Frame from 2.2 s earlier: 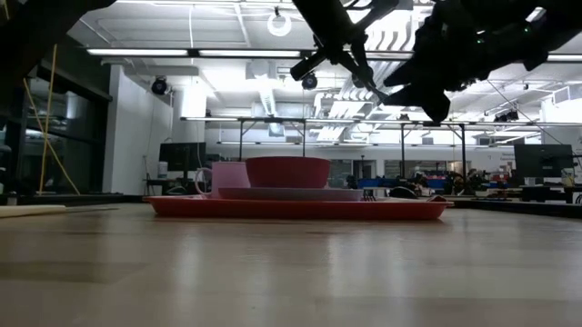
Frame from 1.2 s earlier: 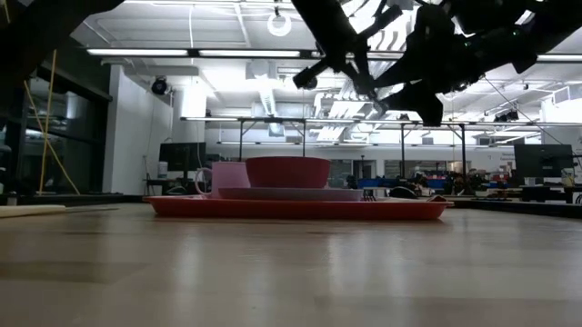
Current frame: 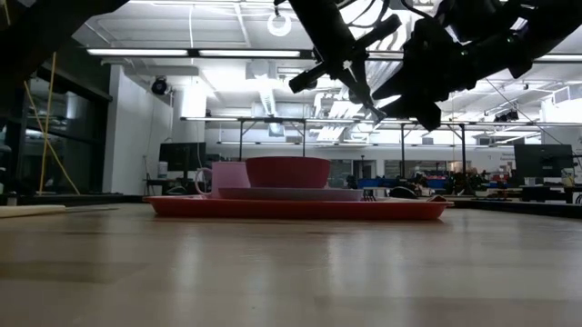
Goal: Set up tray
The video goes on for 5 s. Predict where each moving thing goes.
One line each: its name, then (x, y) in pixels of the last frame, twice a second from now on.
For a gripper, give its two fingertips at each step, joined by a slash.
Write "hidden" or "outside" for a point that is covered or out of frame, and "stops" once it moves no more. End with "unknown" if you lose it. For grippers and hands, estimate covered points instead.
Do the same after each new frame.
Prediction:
robot's left gripper: (369, 105)/(369, 105) (373, 103)/(373, 103) (373, 103)/(374, 103) (363, 109)/(364, 109) (366, 107)/(367, 107) (363, 108)/(363, 108) (361, 109)/(362, 109) (359, 111)/(359, 111) (362, 109)/(362, 109) (365, 107)/(365, 107) (371, 104)/(371, 103)
robot's right gripper: (373, 97)/(375, 112) (379, 110)/(381, 124) (382, 118)/(386, 132) (376, 98)/(378, 116) (370, 99)/(372, 117) (366, 101)/(369, 117) (364, 102)/(366, 117) (363, 107)/(365, 121) (362, 103)/(364, 119) (361, 100)/(362, 112) (361, 107)/(361, 108)

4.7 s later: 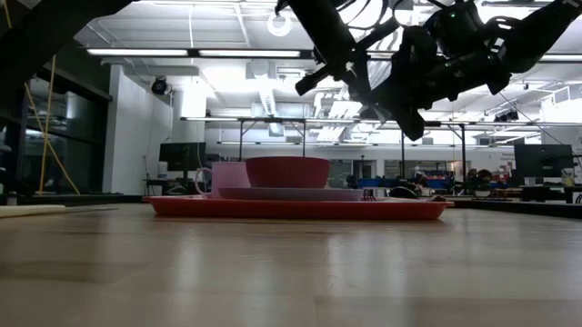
metal spoon: (371, 107) (375, 109) (365, 107) (363, 112) (366, 121) (373, 127) (372, 138) (372, 154) (376, 169) (374, 173) (365, 174)
robot's left gripper: (371, 104)/(371, 104) (370, 104)/(371, 103) (366, 107)/(371, 103) (355, 114)/(369, 105) (367, 106)/(384, 93) (359, 105)/(374, 92) (312, 104)/(328, 96) (240, 111)/(254, 113) (236, 107)/(249, 111) (226, 113)/(237, 120) (207, 105)/(219, 110)
robot's right gripper: (361, 101)/(362, 110) (361, 108)/(361, 108) (364, 106)/(364, 106) (366, 112)/(366, 112) (370, 121)/(370, 121) (374, 126)/(374, 126) (373, 130)/(373, 130) (370, 150)/(370, 150) (380, 163)/(380, 163) (380, 160)/(380, 160) (361, 168)/(361, 168)

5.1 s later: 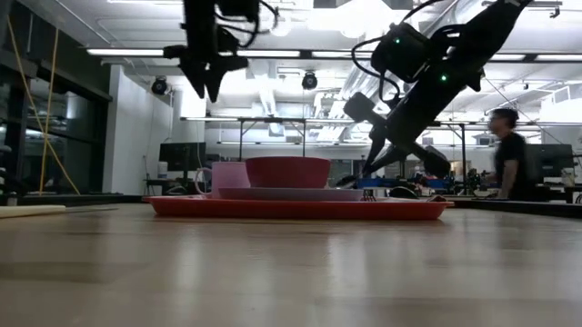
metal spoon: (363, 174) (365, 176) (366, 177) (364, 181) (362, 183) (365, 185) (368, 189) (370, 192) stops
robot's left gripper: (203, 100)/(215, 104) (192, 99)/(204, 100) (196, 100)/(207, 97) (193, 96)/(204, 94) (194, 96)/(204, 94) (194, 96)/(204, 94) (194, 95)/(204, 94) (194, 95)/(204, 94) (194, 95)/(204, 94) (194, 95)/(203, 94) (179, 95)/(188, 93)
robot's right gripper: (364, 170)/(364, 170) (368, 168)/(368, 168) (368, 168)/(368, 168) (362, 181)/(362, 181) (359, 172)/(359, 172) (367, 179)/(367, 179) (368, 183)/(368, 183) (369, 185)/(369, 185) (367, 184)/(376, 189) (358, 172)/(366, 177) (374, 158)/(379, 161)

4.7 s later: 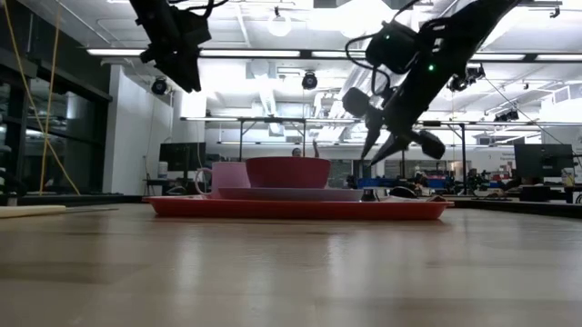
robot's left gripper: (192, 93)/(201, 92) (172, 98)/(182, 95) (172, 99)/(185, 93) (172, 99)/(185, 93) (172, 99)/(185, 94) (172, 99)/(185, 94) (172, 99)/(185, 94) (172, 99)/(185, 94) (157, 102)/(169, 98) (154, 95)/(166, 88) (127, 77)/(141, 66)
robot's right gripper: (361, 157)/(368, 161) (381, 168)/(386, 170) (374, 181)/(380, 184) (370, 187)/(376, 189) (369, 186)/(375, 189) (370, 186)/(376, 189) (366, 194)/(372, 197) (357, 189)/(363, 192) (353, 165)/(358, 169) (368, 101)/(371, 105) (405, 53)/(407, 56)

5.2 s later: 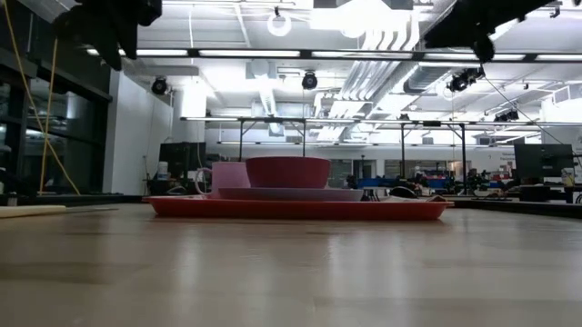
knife with cream handle: (53, 211) (53, 211) (53, 211) (53, 211) (53, 211) (53, 211) (52, 211) (49, 211) (50, 209) (61, 197) (85, 169)
robot's left gripper: (120, 72)/(135, 60) (103, 108)/(119, 98) (83, 129)/(99, 121) (22, 165)/(46, 166) (12, 184)/(40, 186) (13, 198)/(41, 203) (10, 218)/(38, 226) (13, 221)/(31, 225) (19, 215)/(29, 217) (48, 209)/(57, 210) (38, 167)/(47, 169)
robot's right gripper: (422, 41)/(423, 45) (453, 30)/(454, 33) (445, 58)/(445, 61) (439, 74)/(439, 77) (439, 70)/(439, 73) (439, 67)/(439, 70) stops

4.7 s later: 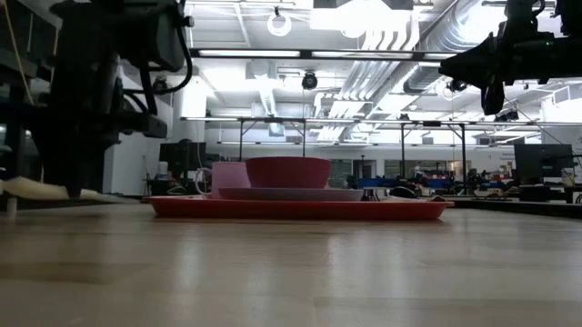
knife with cream handle: (65, 193) (98, 153) (130, 114) (171, 83) (265, 62) (359, 24) (394, 17) (400, 22) (406, 27) (410, 31) (410, 40)
robot's left gripper: (58, 199)/(67, 200) (41, 147)/(50, 149) (111, 95)/(120, 94) (166, 91)/(175, 89) (263, 84)/(272, 78) (361, 37)/(369, 30) (392, 21)/(398, 14) (407, 30)/(413, 22) (405, 33)/(411, 26) (402, 37)/(408, 29) (400, 35)/(406, 28)
robot's right gripper: (439, 66)/(439, 69) (440, 65)/(439, 68) (441, 61)/(440, 64) (441, 61)/(440, 65) (442, 69)/(441, 72) (452, 51)/(450, 55) (458, 35)/(451, 50) (433, 17)/(418, 49) (409, 5)/(392, 39) (393, 5)/(377, 39) (383, 22)/(375, 42)

